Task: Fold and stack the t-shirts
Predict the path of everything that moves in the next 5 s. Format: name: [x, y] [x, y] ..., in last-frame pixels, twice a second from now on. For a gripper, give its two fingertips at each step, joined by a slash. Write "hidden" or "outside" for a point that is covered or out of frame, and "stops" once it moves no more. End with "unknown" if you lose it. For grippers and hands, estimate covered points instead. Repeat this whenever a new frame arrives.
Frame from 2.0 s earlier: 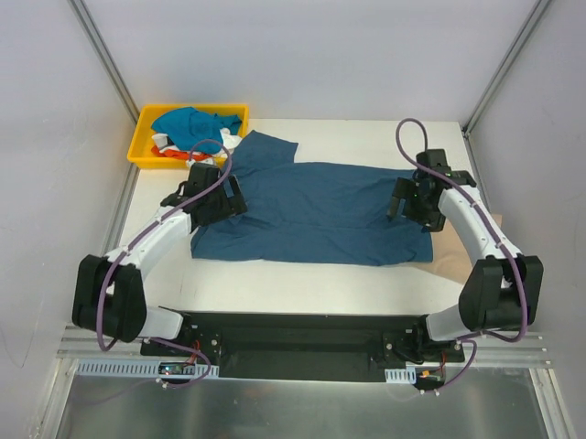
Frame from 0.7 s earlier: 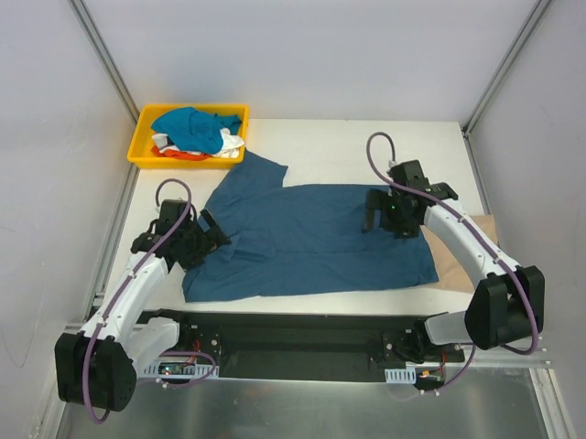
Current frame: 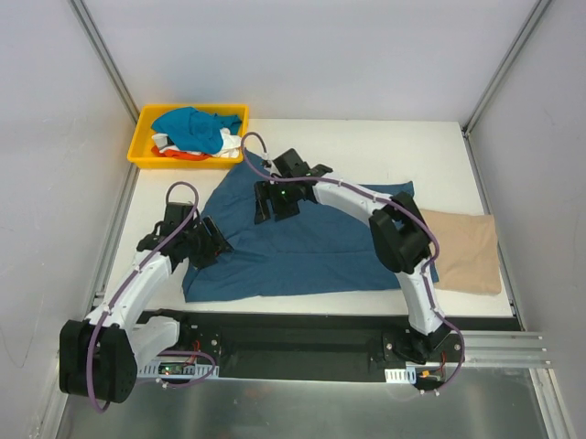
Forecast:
robot's left gripper: [217, 259]/[232, 249] [223, 258]/[235, 249] [225, 259]/[232, 254] [229, 253]/[229, 253] [224, 241]/[225, 241] [230, 249]/[230, 248] [229, 272]/[230, 272] [228, 275]/[228, 275] [226, 275]/[227, 274] [225, 259]/[225, 259] [216, 246]/[224, 240]
robot's right gripper: [257, 222]/[275, 219] [253, 228]/[265, 226] [253, 236]/[263, 234] [255, 239]/[256, 238] [260, 235]/[260, 235] [261, 228]/[261, 228] [253, 234]/[262, 229] [240, 247]/[252, 238] [245, 245]/[245, 245] [250, 232]/[250, 232] [259, 226]/[260, 225]

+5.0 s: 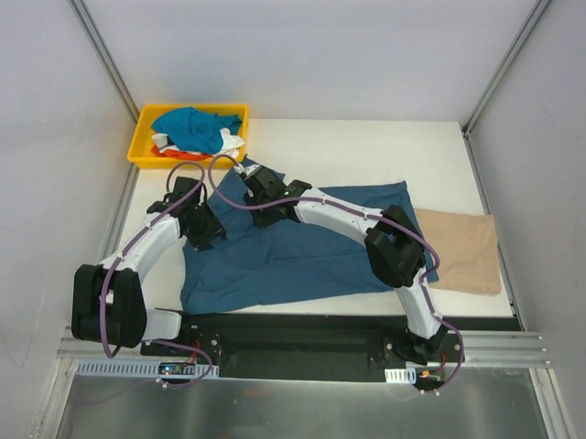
robot's left gripper: [213, 245]/[225, 237] [210, 246]/[236, 228] [229, 252]/[252, 234] [235, 231]/[258, 213] [230, 220]/[255, 203] [239, 148]/[270, 143] [249, 156]/[274, 157] [248, 162]/[268, 163] [255, 163]/[259, 163] [254, 166]/[255, 166] [251, 159]/[252, 159]
robot's right gripper: [256, 224]/[262, 222] [260, 233]/[286, 221] [301, 232]/[330, 224] [336, 231]/[367, 228] [358, 216]/[390, 217] [374, 209]/[407, 211] [376, 212]/[408, 214] [373, 216]/[405, 218] [375, 215]/[407, 218] [387, 180]/[416, 188] [390, 169]/[412, 174]

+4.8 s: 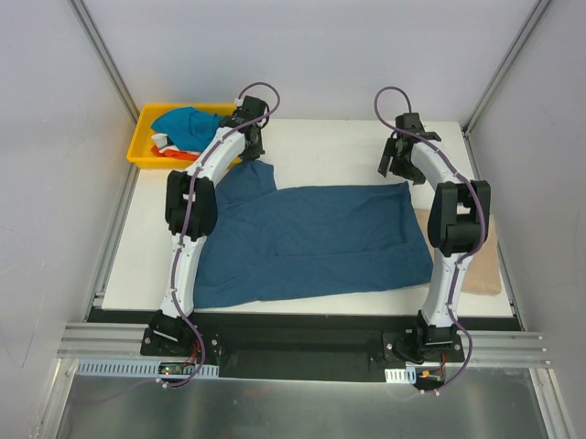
dark blue t-shirt: [300, 241] [300, 241] [300, 241] [301, 241] [305, 245] [308, 252] [311, 256] [313, 259] [310, 259] stops
robot's left gripper: [253, 158]/[253, 158] [250, 162]/[251, 162] [248, 162]/[248, 162] [244, 172]/[244, 172] [236, 191]/[236, 191] [230, 213]/[231, 213] [229, 240]/[230, 240] [229, 259]/[231, 258] [216, 278]/[253, 272] [211, 252]/[239, 236] [216, 247]/[237, 227]
robot's right gripper: [388, 176]/[414, 183] [393, 177]/[411, 181] [404, 184]/[404, 184] [406, 188]/[406, 188] [411, 191]/[411, 191] [416, 191]/[416, 191] [418, 195]/[418, 195] [419, 195]/[419, 195] [410, 202]/[439, 209] [363, 213]/[392, 214] [255, 255]/[270, 241]

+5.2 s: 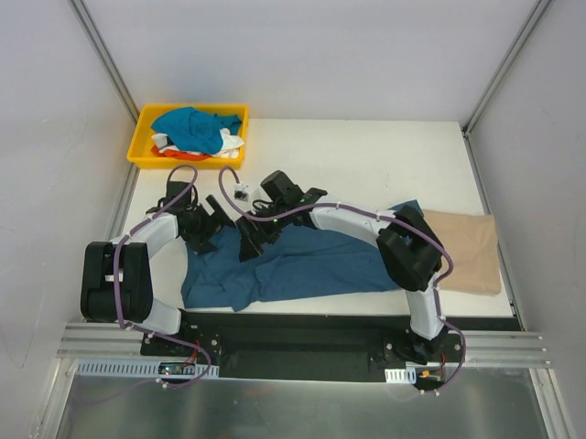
dark blue t-shirt: [306, 259] [306, 259] [306, 259] [306, 259] [308, 255] [317, 249] [322, 255] [320, 262] [318, 260] [319, 248] [325, 225]
robot's left gripper: [216, 246]/[237, 226] [215, 246]/[235, 225] [212, 247]/[232, 226] [223, 260]/[246, 242] [228, 268]/[252, 250] [255, 234]/[279, 219] [292, 202]/[315, 189] [264, 211]/[291, 202] [225, 224]/[255, 214] [212, 251]/[242, 239] [223, 251]/[252, 241]
robot's right gripper: [241, 260]/[254, 245] [251, 281]/[264, 266] [291, 298]/[307, 277] [318, 239]/[345, 229] [320, 231]/[346, 228] [317, 253]/[340, 250] [300, 297]/[320, 287] [315, 270]/[340, 256] [283, 236]/[308, 223] [283, 232]/[309, 224] [290, 182]/[315, 185]

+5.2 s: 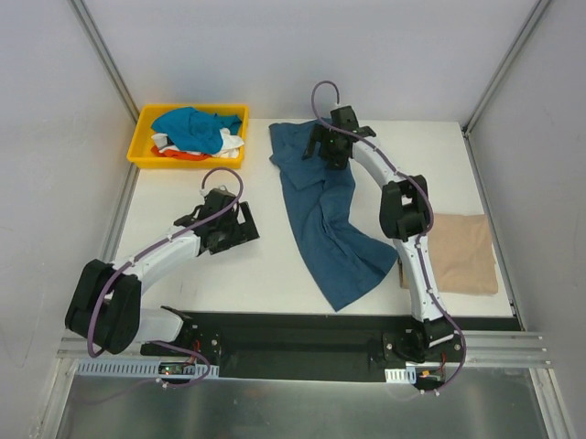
dark blue t-shirt: [328, 213] [328, 211] [328, 211] [324, 213] [316, 218] [312, 221] [312, 221] [313, 222] [313, 222] [313, 225] [313, 229]
robot's left gripper: [229, 245]/[257, 235] [238, 250]/[265, 241] [241, 254]/[267, 246] [240, 260]/[266, 251] [241, 265]/[266, 255] [242, 272]/[267, 262] [255, 280]/[279, 272] [266, 312]/[285, 309] [276, 315]/[283, 314] [280, 313]/[281, 313] [274, 315]/[275, 315]
robot's right gripper: [304, 159]/[326, 167] [319, 162]/[346, 163] [343, 247]/[372, 245] [337, 257]/[365, 257] [295, 302]/[322, 293] [313, 260]/[343, 253] [319, 240]/[347, 236] [340, 300]/[364, 302] [338, 316]/[351, 318] [340, 322]/[340, 322] [353, 325]/[353, 325]

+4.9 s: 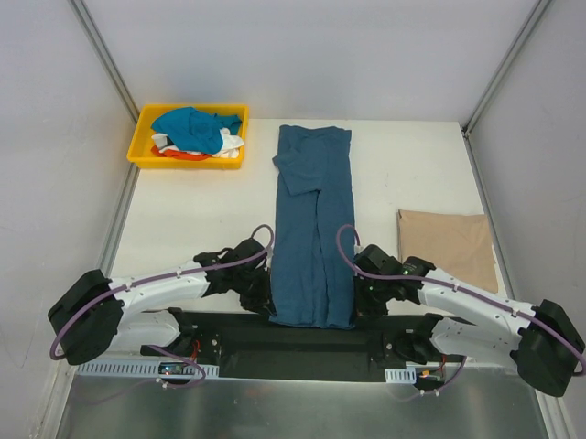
dark blue t-shirt: [313, 228] [313, 230] [313, 230] [313, 230] [313, 230] [312, 230] [312, 230] [312, 226] [312, 211] [312, 196] [313, 190]
robot's left gripper: [275, 314]/[276, 314] [274, 314]/[275, 314] [274, 315]/[274, 315] [273, 315]/[274, 315] [273, 315]/[274, 315] [272, 315]/[273, 315] [272, 314]/[272, 314] [272, 314]/[273, 314] [285, 270]/[286, 270] [288, 213]/[289, 213] [291, 190]/[292, 190]
robot's right gripper: [352, 323]/[352, 323] [346, 323]/[351, 323] [328, 316]/[346, 308] [329, 315]/[331, 314] [318, 312]/[318, 312] [305, 321]/[326, 306] [342, 325]/[362, 323] [338, 329]/[338, 329] [336, 278]/[337, 278] [338, 218]/[338, 218] [344, 197]/[344, 197]

